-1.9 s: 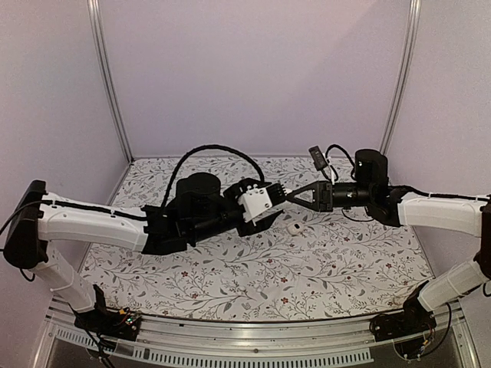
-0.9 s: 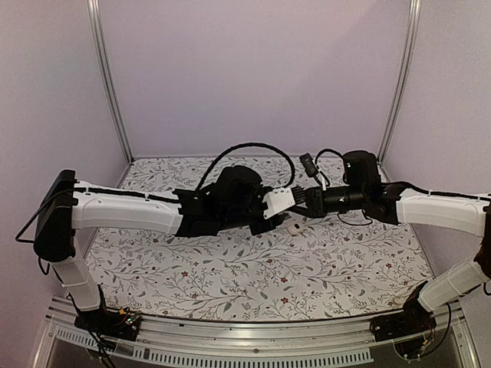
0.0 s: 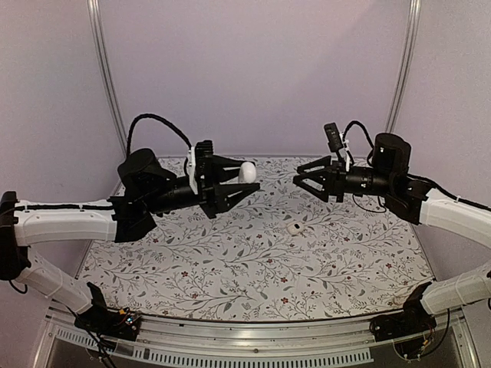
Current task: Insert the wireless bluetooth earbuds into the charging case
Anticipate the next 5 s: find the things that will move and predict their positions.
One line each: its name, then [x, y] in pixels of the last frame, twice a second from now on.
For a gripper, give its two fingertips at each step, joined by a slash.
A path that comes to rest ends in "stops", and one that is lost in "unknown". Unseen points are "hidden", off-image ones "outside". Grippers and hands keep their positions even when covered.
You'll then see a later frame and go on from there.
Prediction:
white charging case: [247, 173] [240, 186] [250, 191] [253, 198] [252, 206] [250, 213] [249, 216] [254, 193] [268, 168] [271, 196] [269, 214]
robot's left gripper: [254, 166]/[258, 183] [254, 176]/[252, 202] [265, 178]/[261, 206] [268, 185]/[263, 214] [268, 194]/[261, 224] [268, 199]/[260, 230] [268, 201]/[261, 232] [252, 154]/[253, 224] [230, 148]/[245, 192] [240, 175]/[250, 201] [256, 199]/[258, 215]
robot's right gripper: [294, 180]/[298, 171] [295, 183]/[282, 172] [282, 197]/[263, 185] [271, 205]/[252, 195] [268, 214]/[248, 204] [263, 218]/[250, 213] [264, 221]/[252, 216] [268, 203]/[258, 199] [278, 172]/[276, 170] [281, 199]/[282, 196] [279, 216]/[280, 212]

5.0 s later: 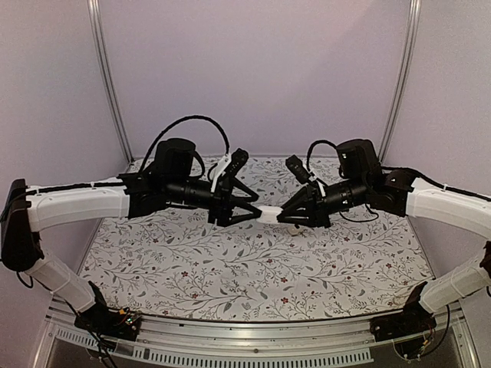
white charging case: [269, 215] [269, 218] [271, 218] [273, 208] [275, 199] [275, 200] [273, 206] [271, 208] [278, 208] [283, 205] [284, 204]
robot's left gripper: [257, 198]/[259, 213] [266, 208]/[267, 221] [268, 214]/[268, 220] [269, 199]/[269, 205] [272, 196]/[272, 202] [272, 193]/[273, 207] [270, 190]/[273, 203] [263, 182]/[267, 193] [223, 203]/[230, 210] [228, 271]/[232, 274] [234, 281]/[238, 283]
robot's right gripper: [278, 218]/[279, 214] [277, 221]/[278, 217] [277, 223]/[278, 214] [280, 214]/[280, 202] [279, 208]/[278, 203] [279, 209]/[279, 204] [276, 216]/[276, 210] [275, 220]/[276, 214] [284, 218]/[285, 213] [288, 216]/[289, 211] [289, 215]/[290, 210]

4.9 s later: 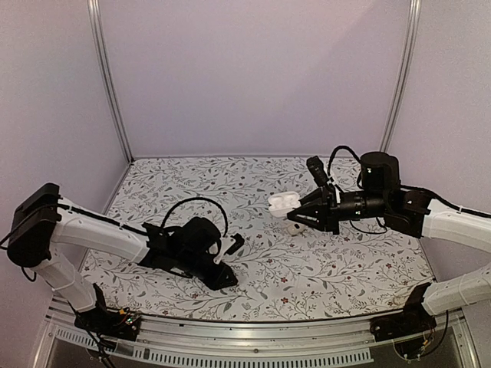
white charging case: [284, 204] [285, 205] [285, 205] [285, 205] [285, 205] [285, 205] [286, 205] [286, 205] [286, 205] [285, 212] [280, 225]
first white earbud: [241, 287] [241, 287] [241, 287] hidden hidden hidden hidden hidden hidden [231, 229] [247, 234]
robot's left gripper: [233, 281]/[237, 284] [235, 285]/[238, 287] [239, 289]/[242, 291] [243, 289]/[247, 292] [242, 284]/[247, 288] [240, 283]/[245, 288] [239, 285]/[245, 290] [244, 287]/[250, 292] [248, 288]/[248, 288] [232, 244]/[232, 244] [247, 226]/[247, 226]
robot's right gripper: [289, 215]/[290, 210] [290, 216]/[291, 211] [290, 216]/[291, 211] [290, 216]/[291, 211] [290, 216]/[292, 211] [291, 216]/[292, 211] [291, 215]/[292, 211] [291, 216]/[292, 211] [291, 216]/[292, 211] [291, 220]/[291, 215] [284, 247]/[282, 240]

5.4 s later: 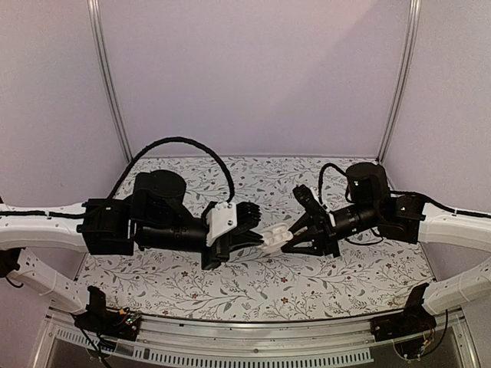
white charging case: [275, 238] [276, 237] [278, 232] [279, 232] [279, 229] [279, 228] [278, 228] [277, 228] [277, 228] [278, 229] [285, 224]
first white earbud: [265, 240] [271, 238] [272, 236] [273, 236] [274, 234] [273, 233] [272, 232] [272, 233] [272, 233] [273, 234] [280, 228]
robot's left gripper: [262, 241]/[262, 241] [267, 238]/[267, 238] [268, 236]/[268, 237] [270, 237]/[270, 237] [266, 229]/[269, 241] [260, 227]/[261, 231] [265, 236]/[266, 239] [265, 235]/[265, 239] [264, 233]/[265, 236] [268, 239]/[268, 239] [257, 222]/[260, 232]
robot's right gripper: [282, 249]/[280, 242] [281, 247]/[280, 240] [284, 243]/[283, 236] [284, 243]/[283, 236] [285, 239]/[284, 232] stops

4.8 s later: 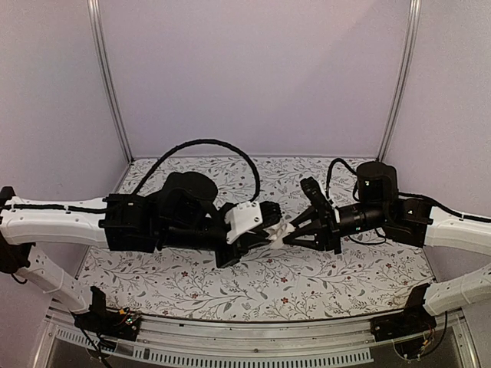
white charging case: [278, 232] [298, 208] [310, 195] [320, 189] stops
first white earbud: [273, 236] [292, 212] [304, 199] [314, 193] stops
robot's left gripper: [268, 237]/[269, 242] [239, 212]/[244, 226] [244, 264]/[246, 274] [267, 269]/[267, 277] [262, 277]/[261, 284] [262, 278]/[261, 286] [260, 282]/[258, 289] [258, 286]/[258, 289] [257, 287]/[257, 290] [252, 284]/[252, 284] [246, 281]/[246, 286]
robot's right gripper: [284, 239]/[283, 233] [290, 227]/[291, 220] [314, 202]/[316, 197] [324, 197]/[326, 191] stops

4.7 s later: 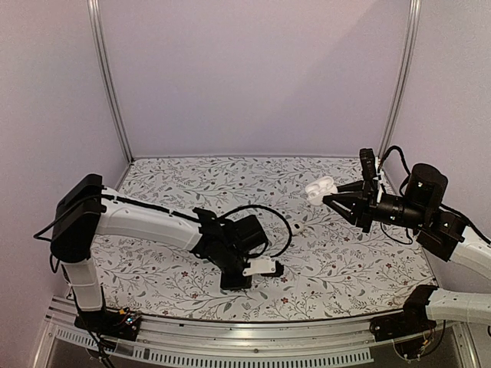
white charging case: [321, 190] [321, 190] [321, 191] [322, 190] [322, 190] [322, 190] [315, 196] [303, 214] [302, 222] stops
first white earbud: [315, 194] [315, 194] [315, 195] [316, 194] [316, 194] [316, 194] [310, 200] [298, 220] [296, 227] stops
second white earbud: [252, 289] [252, 289] [252, 289] [252, 289] hidden hidden [262, 240] [288, 208] [303, 214] [308, 217] [311, 217]
robot's left gripper: [247, 284]/[247, 286] [246, 277]/[246, 282] [253, 277]/[253, 283] [256, 279]/[256, 286] [256, 286]/[255, 293] [254, 291]/[254, 291] [255, 256]/[255, 257] [286, 206]/[286, 206] [300, 214]/[300, 214] [305, 217]/[305, 217] [309, 218]/[310, 219]
robot's right gripper: [325, 198]/[327, 193] [325, 198]/[326, 193] [324, 198]/[326, 193] [326, 197]/[327, 192] [326, 197]/[327, 192] [326, 197]/[327, 193] [322, 201]/[323, 196] [309, 223]/[308, 217] [306, 229]/[305, 222] stops

